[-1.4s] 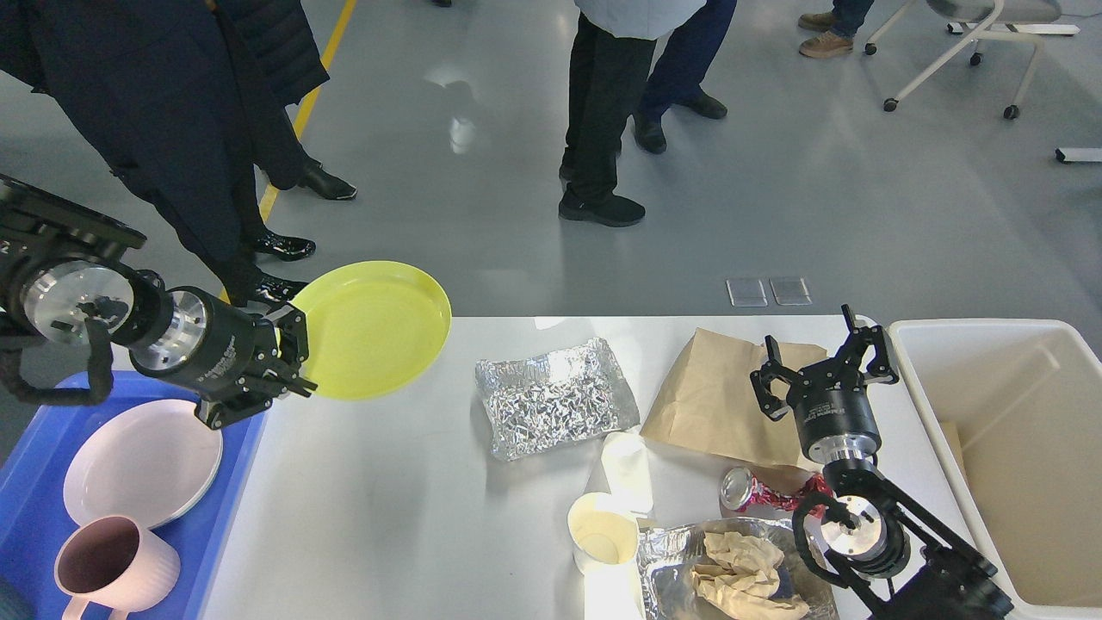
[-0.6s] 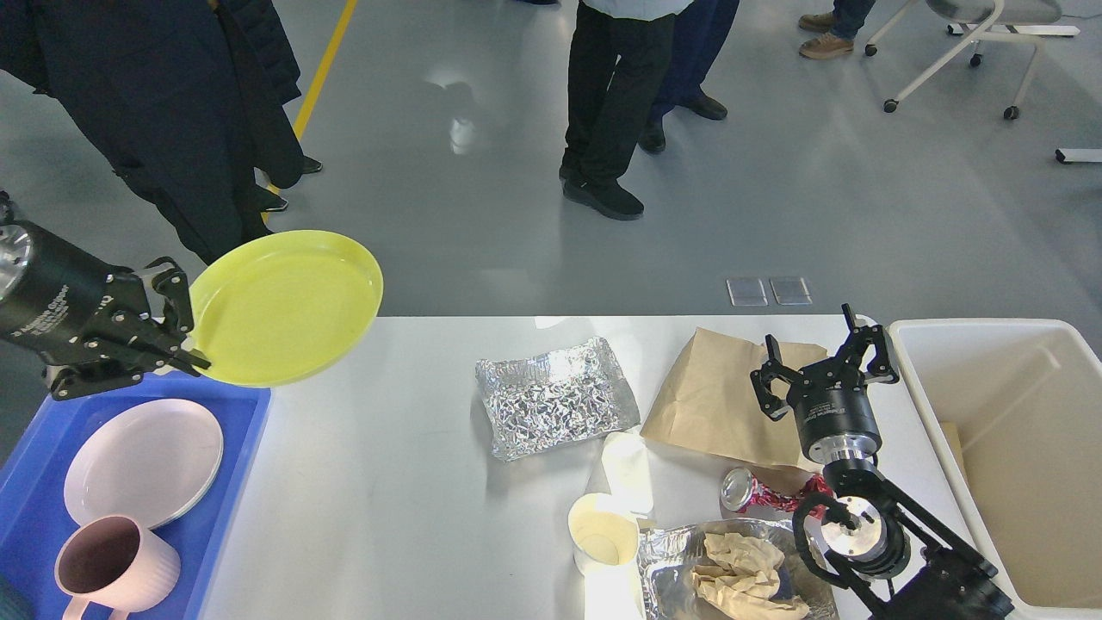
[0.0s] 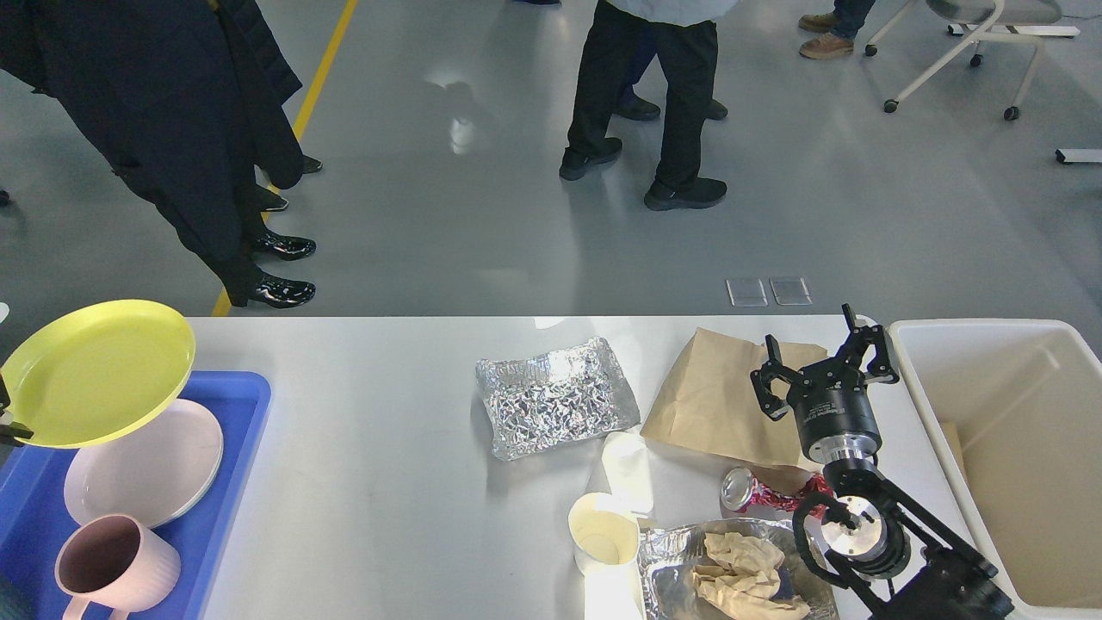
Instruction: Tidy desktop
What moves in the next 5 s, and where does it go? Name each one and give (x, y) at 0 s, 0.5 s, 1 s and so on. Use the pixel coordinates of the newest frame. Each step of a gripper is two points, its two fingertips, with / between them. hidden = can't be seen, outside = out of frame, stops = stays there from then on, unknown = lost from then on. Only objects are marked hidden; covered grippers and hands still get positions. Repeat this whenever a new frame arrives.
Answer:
yellow plate: (95, 374) (112, 403) (129, 432) (140, 448) (130, 445) (119, 442) (131, 446) (137, 448) (138, 450) (137, 455) (127, 453)
robot's left gripper: (12, 443)/(12, 443) (22, 473)/(22, 473) (52, 500)/(52, 500) (68, 507)/(68, 508) (62, 484)/(26, 524) (66, 483)/(36, 517) (85, 475)/(34, 533) (88, 472)/(33, 535) (90, 478)/(36, 540) (87, 482)/(34, 546) (76, 494)/(40, 536)

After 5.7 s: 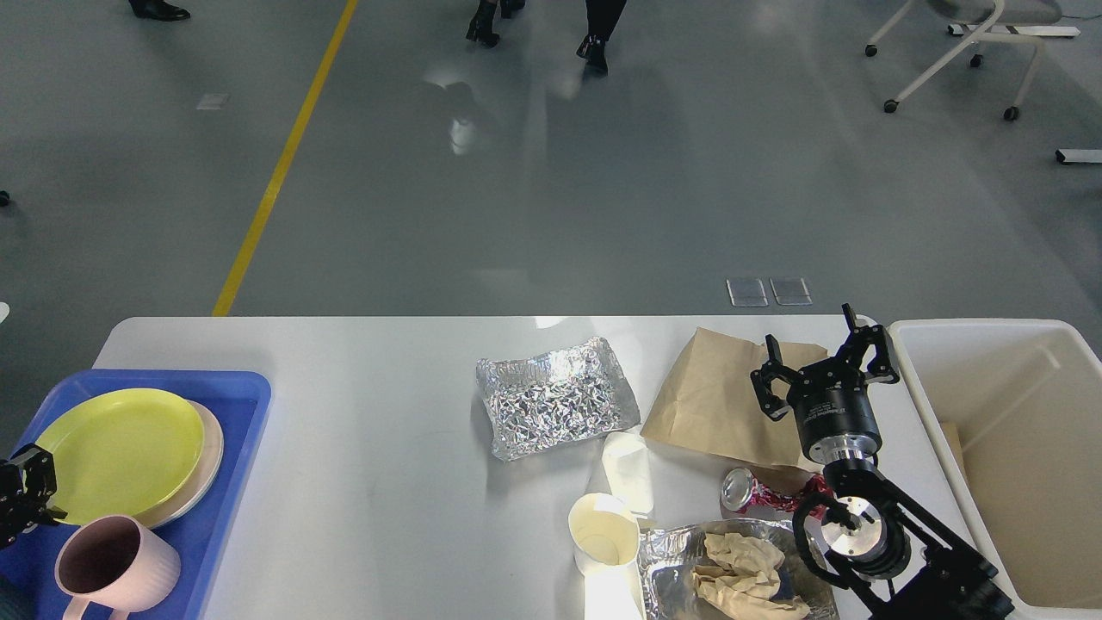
robot's left gripper: (65, 494)/(22, 545) (66, 492)/(27, 539) (72, 477)/(15, 546) (71, 487)/(12, 555) (69, 475)/(24, 528) (87, 507)/(58, 542) (73, 491)/(19, 557) (69, 510)/(46, 539) (67, 489)/(11, 559) (70, 516)/(49, 543) (58, 484)/(3, 551)

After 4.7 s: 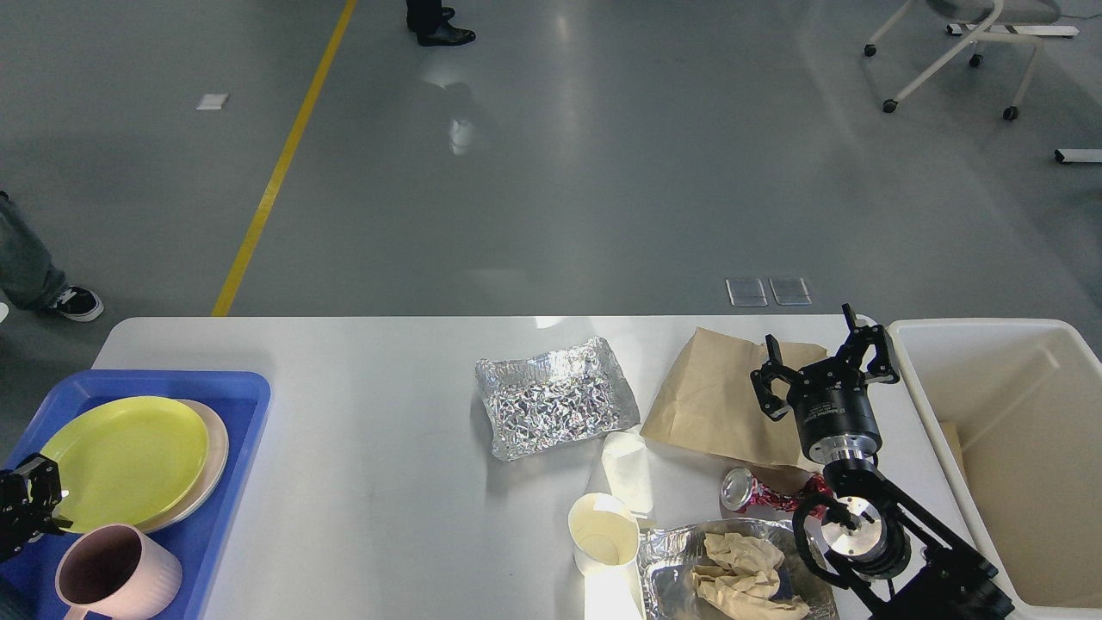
robot's left gripper: (72, 494)/(17, 561) (60, 482)/(6, 548) (76, 487)/(28, 549) (75, 495)/(34, 547) (75, 486)/(20, 556) (53, 472)/outside (35, 400)/outside (57, 173)/(52, 249) (93, 11)/(168, 82) (192, 79)/(262, 131) (208, 173)/(280, 207)

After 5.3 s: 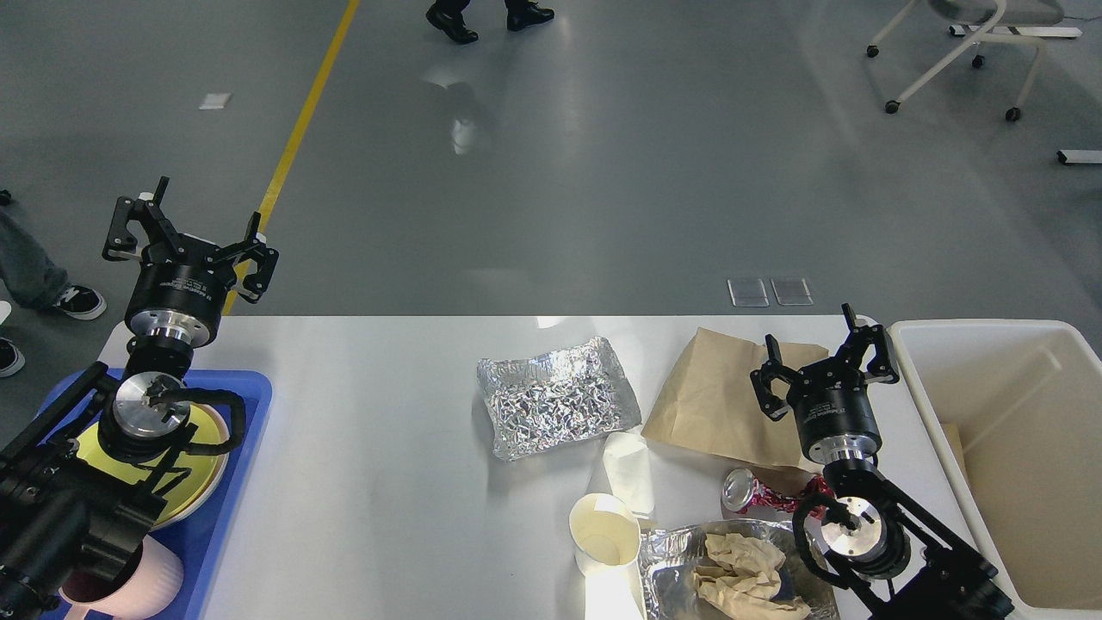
robot's left gripper: (178, 180)/(259, 214) (157, 189)/(238, 218) (233, 269)/(304, 298) (225, 278)/(298, 306) (202, 274)/(275, 304) (195, 276)/(271, 303) (181, 274)/(260, 297) stops
robot's right gripper: (844, 296)/(774, 325) (844, 296)/(774, 325) (844, 296)/(774, 325) (844, 296)/(774, 325) (844, 296)/(774, 325) (844, 296)/(774, 325) (844, 295)/(774, 324) (841, 295)/(771, 324) (924, 263)/(843, 288) (944, 251)/(861, 276) (928, 257)/(848, 284)

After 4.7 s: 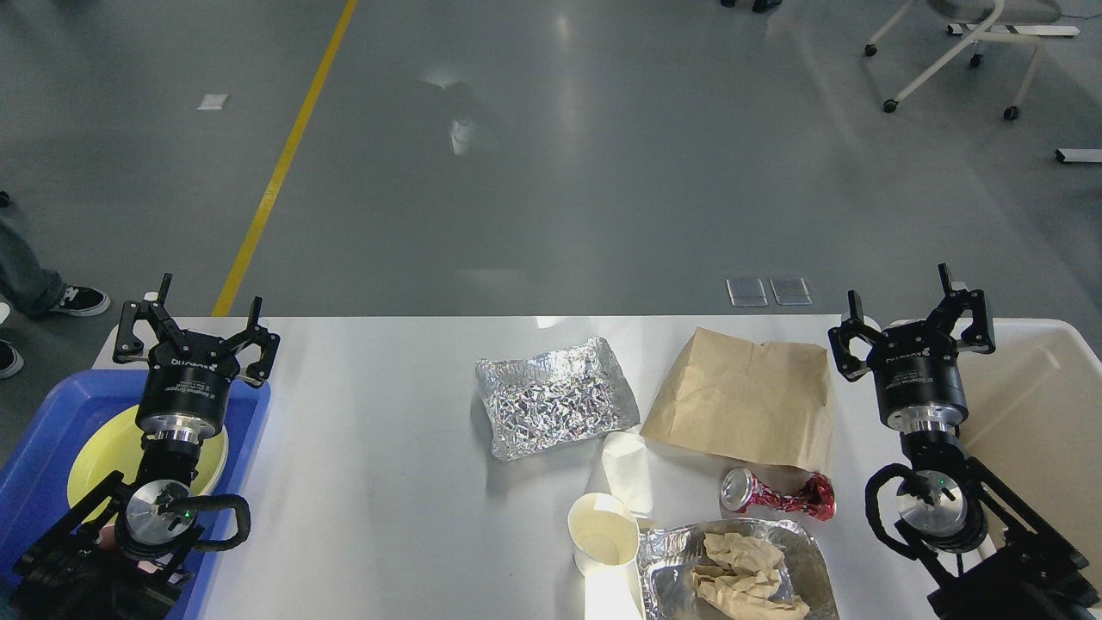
robot's right gripper: (938, 255)/(856, 281) (929, 257)/(849, 284) (919, 248)/(839, 276) (900, 225)/(828, 273) (827, 161)/(806, 237) (723, 241)/(782, 279) (777, 353)/(874, 345) (778, 385)/(877, 376) (785, 405)/(881, 398) (781, 352)/(849, 363) (774, 389)/(837, 395)

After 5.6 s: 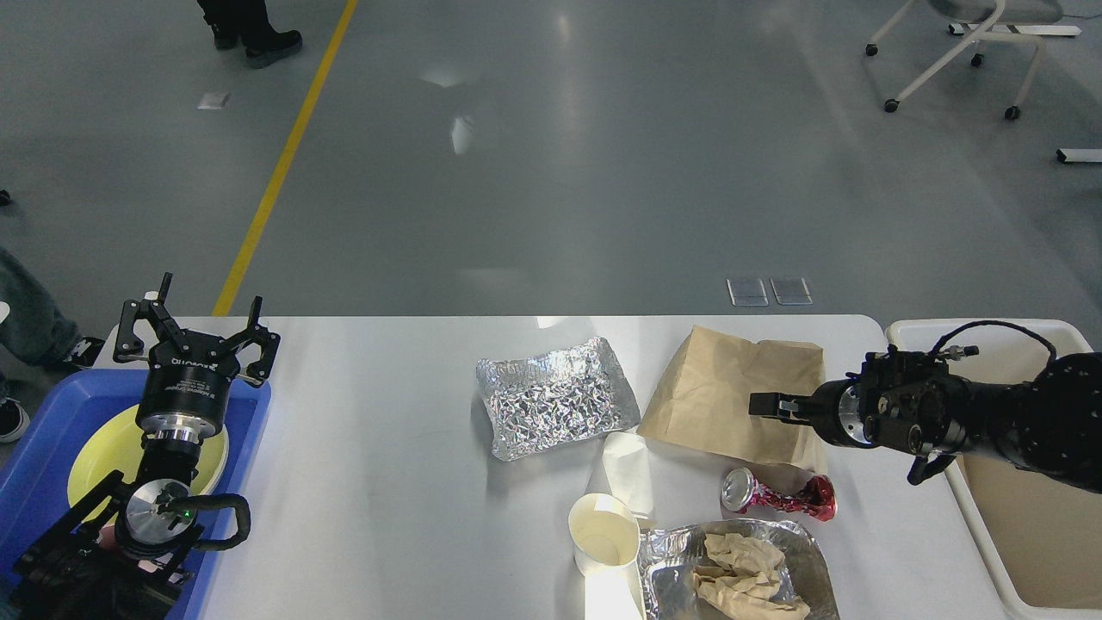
brown paper bag: (739, 400) (737, 400) (738, 402) (746, 385) (784, 348) (861, 331) (958, 328) (1075, 352) (1054, 407) (1037, 437) (1037, 443)
robot's right gripper: (752, 411)/(811, 420) (774, 420)/(779, 421) (777, 424)/(777, 424) (781, 410)/(781, 410) (837, 353)/(837, 353) (902, 377)/(902, 377) (1021, 346)/(1021, 346) outside outside (1078, 487)/(1078, 487) (1052, 462)/outside

